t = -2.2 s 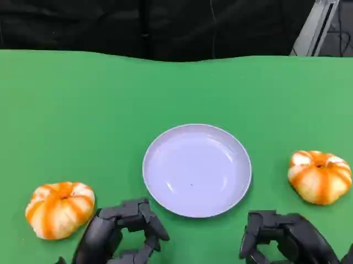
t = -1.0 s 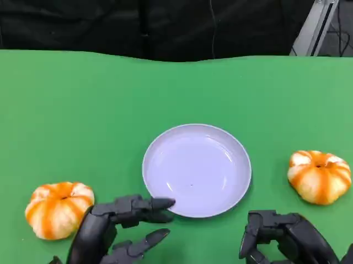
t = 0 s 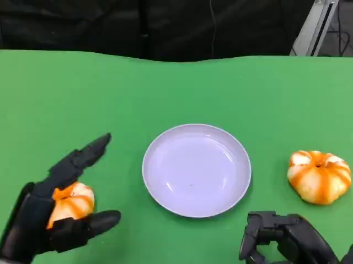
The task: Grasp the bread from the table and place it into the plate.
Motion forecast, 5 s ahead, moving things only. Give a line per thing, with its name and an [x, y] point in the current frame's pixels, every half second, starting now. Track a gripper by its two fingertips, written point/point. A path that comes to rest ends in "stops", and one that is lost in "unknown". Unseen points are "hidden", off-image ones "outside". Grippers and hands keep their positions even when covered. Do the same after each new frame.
orange-striped bread bun: [60, 210] [60, 210] [60, 210] [60, 210] [60, 210] [58, 209] [57, 207] [54, 205] [53, 204] [51, 204] [50, 203]
left gripper: [120, 215]/[110, 134] [88, 221]/[87, 148] [64, 231]/[63, 173] [64, 233]/[62, 182] [63, 233]/[63, 184] [64, 232]/[66, 185] [65, 231]/[68, 187] [64, 228]/[68, 184] [58, 227]/[68, 185] [58, 226]/[63, 188] [59, 226]/[57, 193]

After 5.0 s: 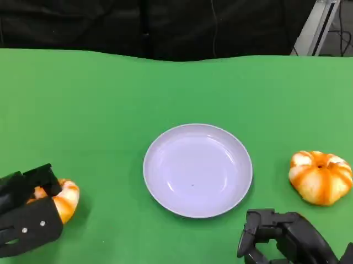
orange-striped bread bun: [50, 203] [55, 197] [79, 171] [114, 151] [149, 143] [177, 147] [187, 153] [204, 163] [205, 171] [206, 179] [207, 184]
left gripper: [59, 226]/[57, 193] [62, 223]/[62, 186] [84, 202]/[86, 162] [119, 186]/[120, 145] [152, 178]/[156, 138] [178, 179]/[184, 141] [187, 182]/[195, 146] [201, 185]/[213, 156] [203, 179]/[213, 145] [205, 172]/[213, 135] [201, 160]/[209, 120]
right gripper: [247, 250]/[239, 256] [247, 250]/[239, 256] [246, 251]/[238, 257] [245, 251]/[237, 257] [243, 250]/[234, 256] [240, 252]/[230, 258] [238, 253]/[228, 259] stops

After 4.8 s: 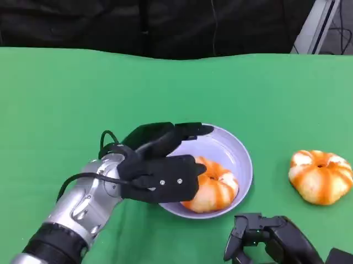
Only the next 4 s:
left gripper: [206, 168]/[213, 129] [195, 148]/[202, 106] [184, 150]/[191, 108] [145, 185]/[161, 134] [150, 206]/[162, 160] [156, 226]/[164, 186] [153, 238]/[166, 216] [143, 237]/[164, 238] [143, 235]/[159, 240]
right gripper: [236, 254]/[226, 260] [236, 254]/[226, 260] [236, 254]/[226, 260] [240, 255]/[231, 260] [241, 255]/[232, 261] [242, 256]/[233, 263] [243, 257]/[234, 263] [246, 258]/[237, 263] [248, 259]/[239, 263]

